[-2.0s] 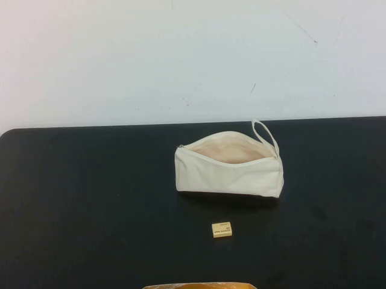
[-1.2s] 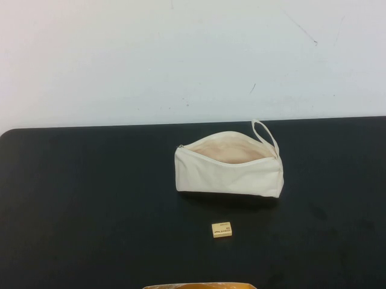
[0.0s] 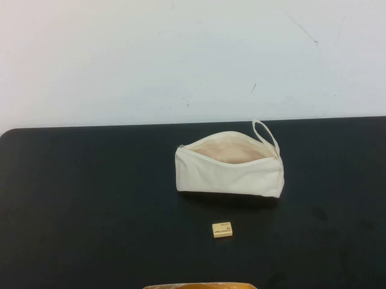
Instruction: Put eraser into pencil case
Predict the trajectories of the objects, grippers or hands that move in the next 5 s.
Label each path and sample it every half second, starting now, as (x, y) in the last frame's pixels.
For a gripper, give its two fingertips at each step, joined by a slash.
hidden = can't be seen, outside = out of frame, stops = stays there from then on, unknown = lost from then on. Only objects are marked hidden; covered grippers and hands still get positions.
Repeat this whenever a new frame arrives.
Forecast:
small yellow eraser: (222, 230) (222, 230) (222, 230) (222, 230) (222, 230) (222, 230) (224, 230) (224, 228) (210, 173) hidden hidden
robot's right gripper: outside outside (366, 131)/(366, 131) (253, 180)/(253, 180) (217, 217)/(218, 217) (211, 227)/(236, 220) (213, 231)/(236, 223) (214, 236)/(230, 231) (204, 154)/(219, 145) (218, 138)/(234, 131) (235, 143)/(253, 135)

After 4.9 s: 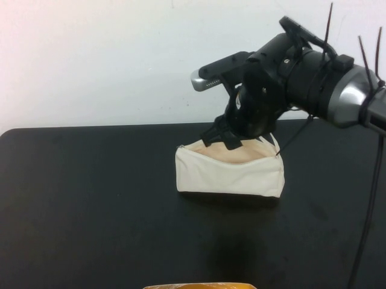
robot's right gripper: (228, 143)/(246, 135) (240, 118)/(241, 117) (349, 199)/(349, 199) outside outside outside outside stops

